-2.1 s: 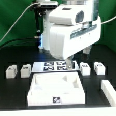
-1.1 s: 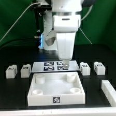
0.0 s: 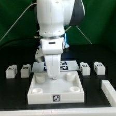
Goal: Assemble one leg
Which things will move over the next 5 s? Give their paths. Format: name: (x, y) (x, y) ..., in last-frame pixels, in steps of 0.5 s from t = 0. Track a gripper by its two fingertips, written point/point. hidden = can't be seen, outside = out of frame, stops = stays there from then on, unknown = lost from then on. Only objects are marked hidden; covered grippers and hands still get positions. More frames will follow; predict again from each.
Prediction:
white square tabletop: (56, 87) (55, 87) (59, 88) (68, 92) (81, 97) stops
robot gripper: (55, 79)/(55, 75) (55, 78)/(55, 75) (58, 80)/(57, 76) (65, 83)/(64, 79) (77, 88)/(76, 83) (78, 91)/(76, 81) (78, 93)/(75, 80) (80, 87)/(80, 74) (84, 72)/(93, 60) (100, 62)/(115, 59) (98, 61)/(115, 59)

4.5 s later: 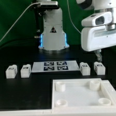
white table leg with tags: (100, 68) (100, 68) (100, 68) (100, 68) (100, 68) (100, 68) (100, 68) (101, 68) (101, 59) (102, 46) (103, 43)
robot gripper: (100, 62)/(115, 59) (98, 61)/(115, 59) (95, 61)/(115, 59) (94, 64)/(115, 63) (93, 67)/(114, 66) (92, 70)/(112, 69) (95, 70)/(109, 69) (97, 70)/(107, 69) (97, 60)/(109, 59) (97, 43)/(110, 42) (97, 37)/(111, 34)

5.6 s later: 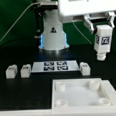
white table leg with tags: (103, 42) (100, 55) (103, 70) (106, 84) (106, 88) (106, 89) stops
robot gripper: (94, 32)/(111, 26) (91, 45)/(109, 40) (95, 60)/(111, 56) (97, 74)/(113, 70) (98, 78)/(114, 74) (97, 80)/(114, 75) (92, 82)/(115, 75) (91, 83)/(115, 76) (93, 82)/(115, 76) (94, 82)/(115, 77) (95, 85)/(115, 80)

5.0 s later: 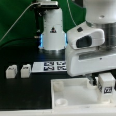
robot gripper: (95, 85)/(115, 80) (99, 84)/(115, 84) (98, 84)/(115, 84) (97, 83)/(113, 85) (102, 81)/(115, 88) (100, 81)/(115, 89) (97, 83)/(115, 88) (94, 86)/(115, 83) (92, 87)/(115, 82) (96, 86)/(115, 82) (99, 85)/(115, 82)

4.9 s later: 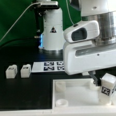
white table leg with tags: (107, 90) (107, 90) (106, 90) (103, 90) (108, 89) (103, 88) (104, 88) (104, 88) (105, 88) (106, 88) (107, 89)
robot gripper: (100, 85)/(115, 82) (99, 85)/(115, 82) (95, 83)/(115, 86) (94, 81)/(108, 84) (105, 79)/(113, 85) (103, 77)/(115, 91) (97, 81)/(115, 87) (93, 84)/(115, 84) (95, 84)/(113, 85) (97, 83)/(110, 86) (101, 83)/(107, 88)

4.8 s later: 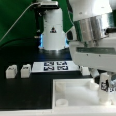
white table leg with tags: (106, 88) (107, 90) (106, 90) stops
robot gripper: (98, 83)/(108, 86) (105, 83)/(106, 90) (103, 82)/(112, 91) (99, 83)/(115, 90) (97, 86)/(115, 88) (96, 85)/(109, 89) (103, 84)/(104, 92) (97, 84)/(111, 91) (91, 86)/(115, 89) (92, 88)/(115, 87) (98, 86)/(111, 88)

